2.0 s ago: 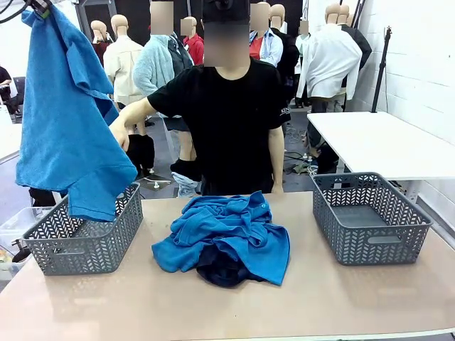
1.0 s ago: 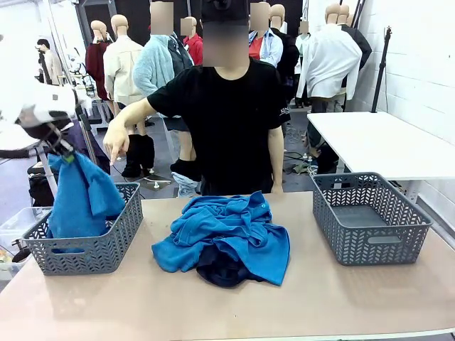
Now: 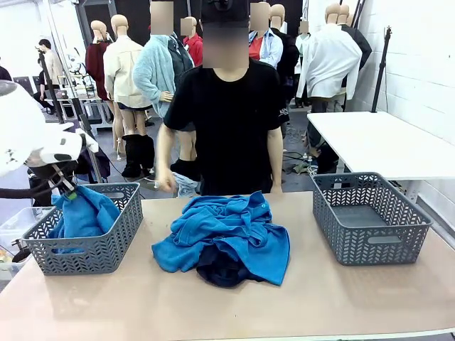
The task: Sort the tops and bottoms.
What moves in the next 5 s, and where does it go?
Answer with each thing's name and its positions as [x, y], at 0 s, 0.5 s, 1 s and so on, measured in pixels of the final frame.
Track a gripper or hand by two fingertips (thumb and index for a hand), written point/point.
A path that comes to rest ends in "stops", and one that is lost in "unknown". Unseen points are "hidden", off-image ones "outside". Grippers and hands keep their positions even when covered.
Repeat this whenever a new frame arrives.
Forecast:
hand on the left: [173, 187]/[171, 194] [190, 197]/[185, 205] [202, 196]/[198, 205] stops
robot's left gripper: [72, 195]/[71, 194] [92, 219]/[91, 218] [92, 223]/[89, 221] [89, 215]/[78, 206] [74, 192]/[55, 179] [76, 194]/[57, 181] [73, 190]/[53, 178] outside outside stops
robot's right gripper: outside outside outside outside outside outside outside outside outside outside outside/[438, 118]

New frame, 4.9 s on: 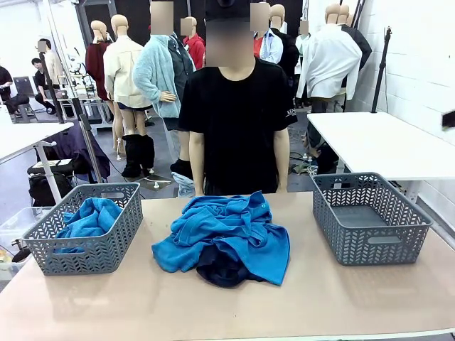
robot's right gripper: outside/[453, 129] [401, 112]/[363, 118] [350, 139]/[321, 150] [359, 133]/[328, 144] [286, 148]/[265, 164] [248, 193]/[233, 207] [239, 212]/[226, 228] [231, 225]/[220, 242] [230, 223]/[220, 240] [227, 225]/[219, 238] [223, 232]/[221, 236]

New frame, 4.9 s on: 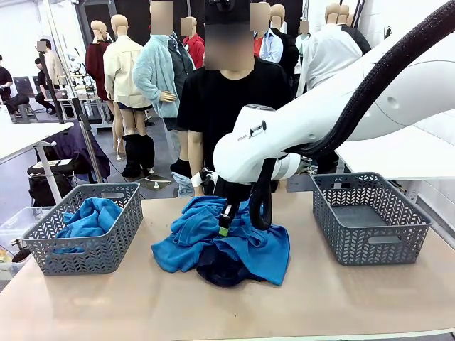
blue button-up shirt: [220, 217] [220, 217] [223, 201] [225, 161] [232, 137] [242, 131] [238, 129] [235, 127] [232, 124] [230, 118] [228, 112]
hand on the left: [203, 196]/[200, 205] [204, 196]/[200, 205] [204, 196]/[200, 205] outside outside outside outside outside [168, 153]/[163, 158] [130, 155]/[124, 167] [107, 157]/[100, 173]
robot's right gripper: [224, 231]/[221, 237] [221, 232]/[221, 233] [222, 202]/[222, 202] [228, 92]/[228, 92] outside outside outside stops

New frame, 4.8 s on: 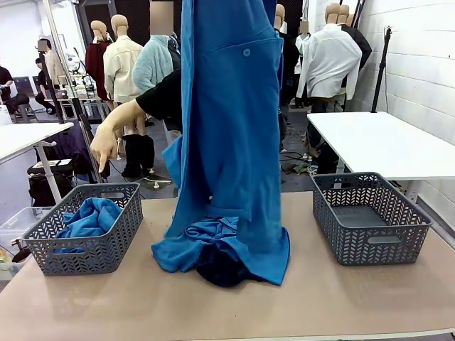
blue button-up shirt: [229, 114] [227, 109] [220, 105] [196, 107] [154, 112] [72, 129] [113, 128] [104, 124] [87, 127] [133, 107] [120, 127]
hand on the left: [107, 157]/[100, 172] [107, 158]/[100, 174] [108, 159]/[101, 176] [113, 157]/[106, 173] [118, 155]/[111, 170] stops
robot's right gripper: outside outside outside outside outside outside outside outside outside outside [80, 10]/[79, 10]

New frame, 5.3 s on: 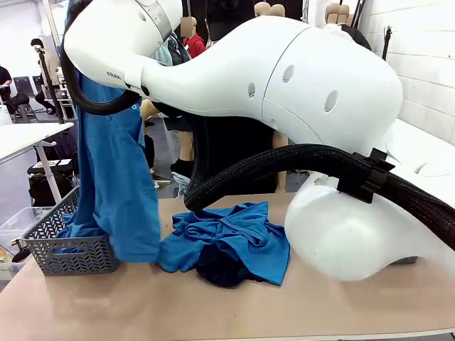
blue button-up shirt: [114, 139] [114, 135] [81, 148] [66, 164] [55, 181] [54, 183] [124, 124] [167, 114] [132, 146] [126, 135] [121, 127]
robot's right gripper: [83, 5]/[82, 4] outside outside [5, 51]/[4, 51] [10, 30]/[8, 29] [21, 31]/[20, 30] outside [100, 50]/[100, 49] [101, 7]/[100, 5] [101, 19]/[100, 18] [94, 12]/[93, 11]

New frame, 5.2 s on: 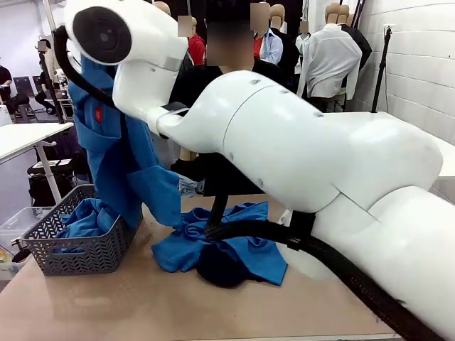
blue button-up shirt: [119, 124] [100, 126] [92, 128] [94, 129] [92, 142] [94, 141] [94, 145] [86, 172] [92, 194] [94, 199] [94, 200]
robot's right gripper: outside outside outside outside outside outside outside [54, 43]/[54, 41] [79, 85]/[79, 84] [93, 106]/[93, 105] [93, 106]/[93, 105]

